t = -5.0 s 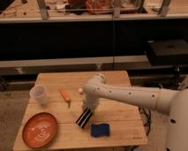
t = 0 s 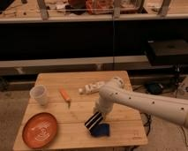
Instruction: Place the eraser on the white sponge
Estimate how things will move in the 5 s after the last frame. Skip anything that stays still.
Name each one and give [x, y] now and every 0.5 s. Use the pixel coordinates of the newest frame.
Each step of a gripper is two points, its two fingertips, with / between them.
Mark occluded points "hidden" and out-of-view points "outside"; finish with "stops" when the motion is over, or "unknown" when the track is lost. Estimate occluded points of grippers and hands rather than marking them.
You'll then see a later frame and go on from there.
black eraser with white stripes: [94, 121] [94, 121] [95, 121] [95, 121] [95, 122] [96, 122] [96, 122] [97, 122] [97, 122] [97, 123] [98, 125]
robot's right gripper: [100, 117]/[94, 113] [101, 117]/[95, 113] [101, 118]/[96, 114] [104, 120]/[94, 112] [104, 120]/[94, 112] [103, 119]/[97, 114] [103, 118]/[97, 114] [103, 118]/[98, 114] [103, 119]/[98, 114] [103, 119]/[98, 114] [105, 122]/[99, 117]

